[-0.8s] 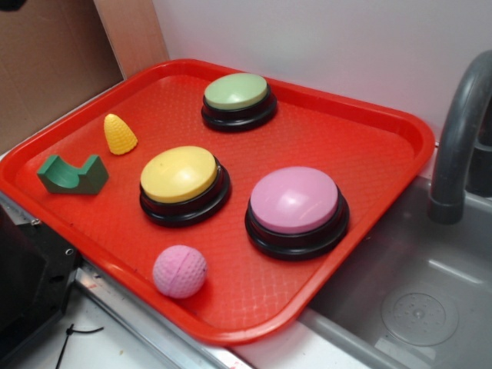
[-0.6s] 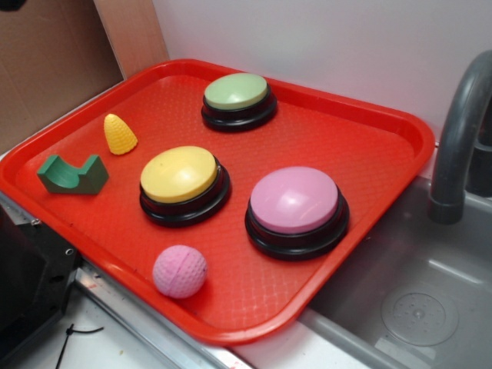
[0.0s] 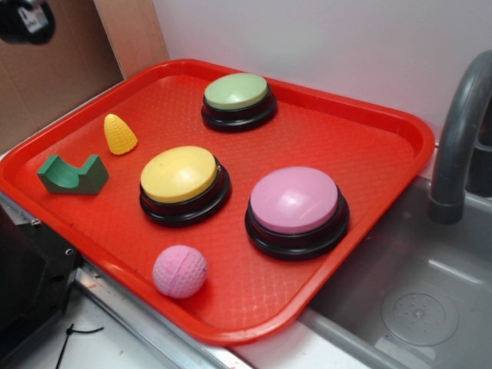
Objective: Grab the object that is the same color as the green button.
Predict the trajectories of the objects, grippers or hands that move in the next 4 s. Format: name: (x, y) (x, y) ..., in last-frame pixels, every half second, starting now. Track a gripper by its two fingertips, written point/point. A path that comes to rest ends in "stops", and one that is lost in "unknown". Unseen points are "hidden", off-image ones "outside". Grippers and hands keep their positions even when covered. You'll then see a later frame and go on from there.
green arch block: (74, 176) (74, 176) (74, 176) (74, 176) (77, 175) (80, 172) (80, 153) (71, 105) (64, 73)
yellow toy corn: (120, 135) (120, 135) (120, 135) (120, 135) (114, 134) (107, 132) stops
robot's right gripper: outside/(39, 33) (12, 98)/(82, 81) (23, 155)/(86, 121) (51, 182)/(102, 149) (64, 194)/(110, 163) (75, 190)/(107, 168) (71, 175)/(110, 157) (75, 116)/(120, 110) (55, 59)/(94, 60)

